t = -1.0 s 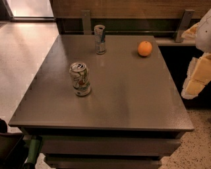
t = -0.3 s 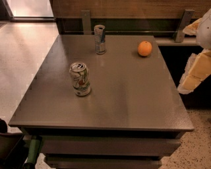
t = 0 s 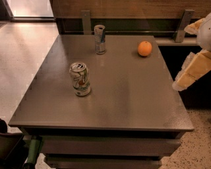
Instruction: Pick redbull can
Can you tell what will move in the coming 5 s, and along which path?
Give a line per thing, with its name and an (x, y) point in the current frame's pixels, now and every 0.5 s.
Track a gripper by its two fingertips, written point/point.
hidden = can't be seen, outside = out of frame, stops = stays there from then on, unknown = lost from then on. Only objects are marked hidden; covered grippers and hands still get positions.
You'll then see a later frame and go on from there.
robot gripper: (175, 87)/(185, 30) (158, 77)/(177, 27) (143, 65)/(169, 23) (133, 54)/(163, 19) (127, 49)/(157, 17) (117, 51)/(147, 24) (108, 51)/(138, 27) (101, 50)/(130, 28) (97, 48)/(125, 27) (98, 46)/(125, 27) (95, 45)/(121, 27)

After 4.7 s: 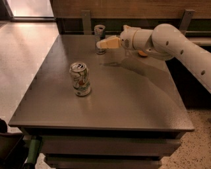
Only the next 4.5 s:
slim Red Bull can: (100, 40) (100, 40) (100, 40) (98, 40) (97, 41) (95, 41) (94, 42) (94, 41) (95, 36) (97, 30)
robot gripper: (98, 45)/(125, 27) (93, 44)/(120, 27) (88, 44)/(114, 27) (88, 42)/(108, 29) (88, 40)/(101, 32) (89, 39)/(97, 34) (88, 39)/(96, 34) (87, 38)/(96, 33) (89, 33)/(97, 28) (91, 27)/(99, 21)

